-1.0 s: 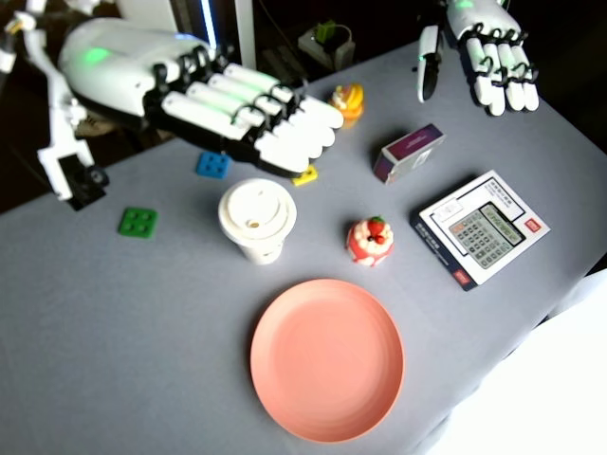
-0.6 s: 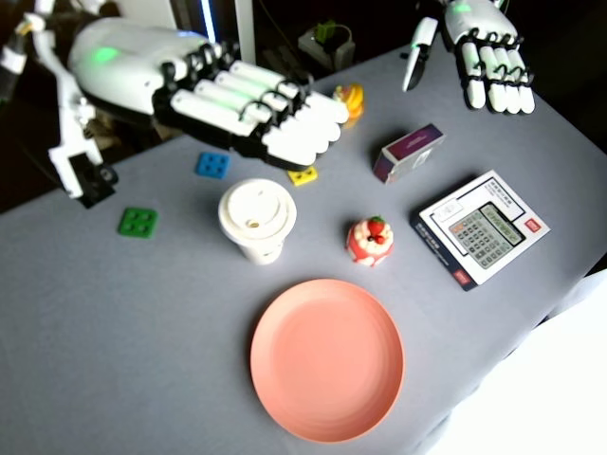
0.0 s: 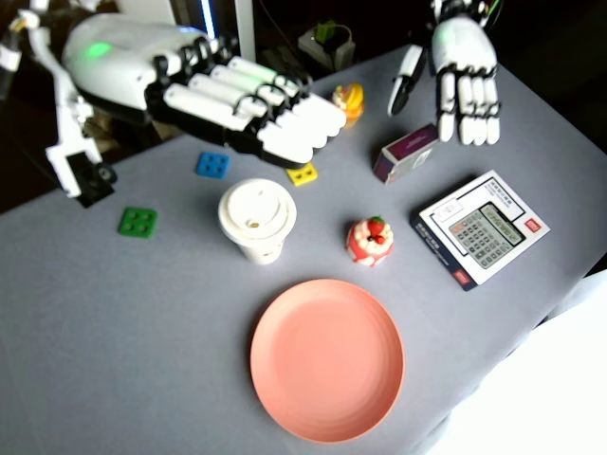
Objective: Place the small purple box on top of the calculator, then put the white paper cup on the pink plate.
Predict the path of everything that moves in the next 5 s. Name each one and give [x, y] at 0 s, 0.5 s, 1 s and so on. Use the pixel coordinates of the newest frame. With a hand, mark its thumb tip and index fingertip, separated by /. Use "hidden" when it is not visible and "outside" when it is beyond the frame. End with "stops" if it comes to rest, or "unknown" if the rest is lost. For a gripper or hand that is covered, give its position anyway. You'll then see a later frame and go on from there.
small purple box: [409, 154] [409, 154] [409, 144] [466, 155] [496, 183] [494, 206] stops
white paper cup: [257, 221] [257, 221] [257, 221] [257, 221] [257, 221] [257, 221] [257, 221] [257, 221] [257, 221] [260, 224] [275, 242]
left robot hand: [256, 123]/[341, 119] [256, 123]/[344, 111] [254, 125]/[342, 114] [254, 125]/[342, 113] [256, 129]/[342, 121] [256, 131]/[340, 124] [255, 133]/[338, 127] [250, 146]/[323, 144] [257, 170]/[323, 178] [270, 197]/[333, 220] [285, 215]/[350, 251]
right robot hand: [392, 114]/[445, 139] [395, 135]/[428, 171] [405, 133]/[421, 156] [453, 137]/[478, 166] [477, 175]/[523, 188] [471, 194]/[529, 215] [450, 183]/[540, 221] [456, 145]/[553, 159] [458, 129]/[555, 131] [457, 129]/[549, 127] [454, 128]/[543, 127]

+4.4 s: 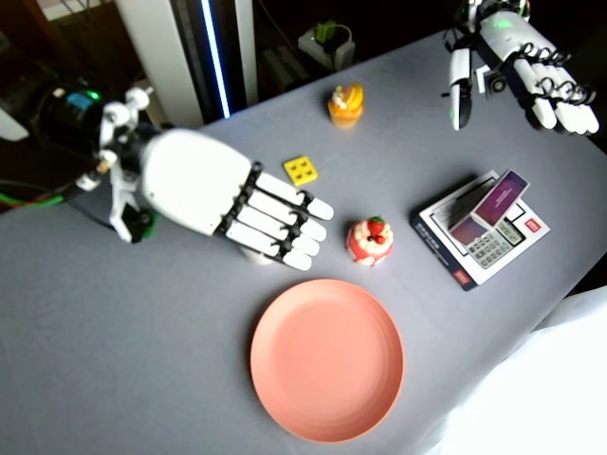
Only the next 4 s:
white paper cup: [257, 221] [272, 238] [287, 255] [302, 280] [318, 323] [322, 325] stops
left robot hand: [267, 193]/[330, 214] [282, 212]/[347, 245] [297, 230]/[363, 276] [309, 253]/[377, 311] [312, 287]/[385, 357] [317, 282]/[401, 370] [326, 267]/[412, 355] [310, 220]/[432, 260] [264, 110]/[379, 91]
right robot hand: [457, 129]/[550, 127] [454, 128]/[544, 127] [452, 128]/[539, 128] [450, 127]/[534, 127] [452, 125]/[535, 124] [450, 122]/[533, 121] [450, 123]/[532, 121] [446, 119]/[530, 116] [448, 96]/[532, 86]

